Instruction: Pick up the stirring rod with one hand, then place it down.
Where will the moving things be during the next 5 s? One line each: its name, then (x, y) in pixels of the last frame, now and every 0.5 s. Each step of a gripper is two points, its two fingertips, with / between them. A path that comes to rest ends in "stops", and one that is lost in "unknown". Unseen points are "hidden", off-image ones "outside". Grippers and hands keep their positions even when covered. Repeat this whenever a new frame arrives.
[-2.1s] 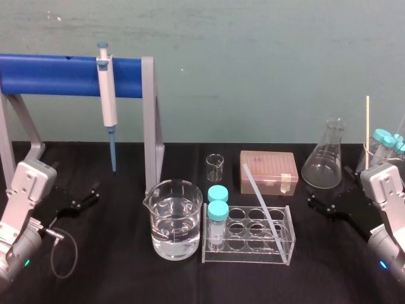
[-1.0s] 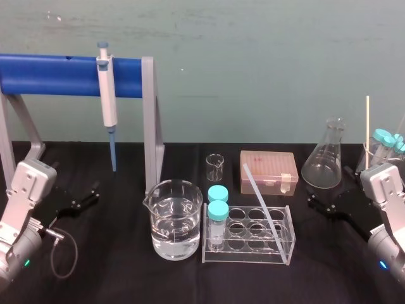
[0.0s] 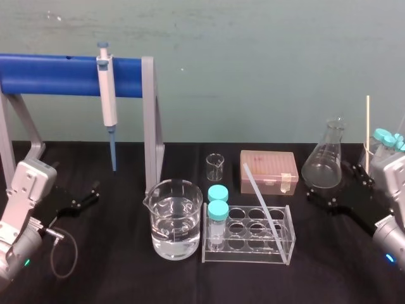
translucent white stirring rod: (265, 213) (265, 213) (265, 213) (265, 213) (265, 213) (265, 213) (268, 203) (275, 178) (282, 153) (299, 122) (302, 118)
robot's right gripper: (305, 185)/(339, 167) (281, 181)/(310, 163) (246, 197)/(271, 177) (235, 203)/(259, 182) (235, 202)/(258, 183) (241, 197)/(254, 187) (249, 194)/(251, 192) (250, 173)/(253, 170) (275, 133)/(278, 130) (297, 94)/(300, 92) (297, 98)/(300, 96)

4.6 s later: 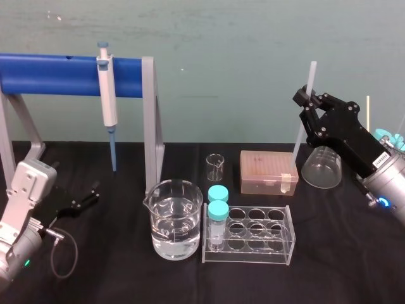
translucent white stirring rod: (302, 116) (302, 118) (302, 121) (302, 122) (301, 123) (301, 123) (300, 124) (299, 125) (295, 138) (290, 159) (284, 180)
robot's right gripper: (297, 94)/(299, 92) (297, 98)/(300, 96) (296, 101)/(299, 99) (295, 102)/(298, 100) (294, 102)/(297, 100) (293, 102)/(296, 100) (293, 103)/(296, 101) (293, 104)/(296, 102) (291, 108)/(294, 106) (287, 146)/(289, 143) (278, 164)/(280, 161)

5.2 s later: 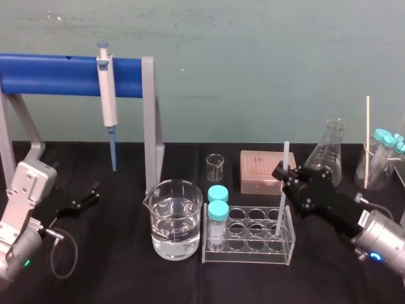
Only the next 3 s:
translucent white stirring rod: (282, 188) (279, 202) (277, 210) (273, 212) (267, 213) stops
robot's right gripper: (274, 171)/(276, 169) (271, 184)/(273, 181) (268, 197)/(269, 194) (267, 197)/(269, 194) (260, 202)/(271, 186) (266, 189)/(288, 165) (313, 178)/(347, 169)

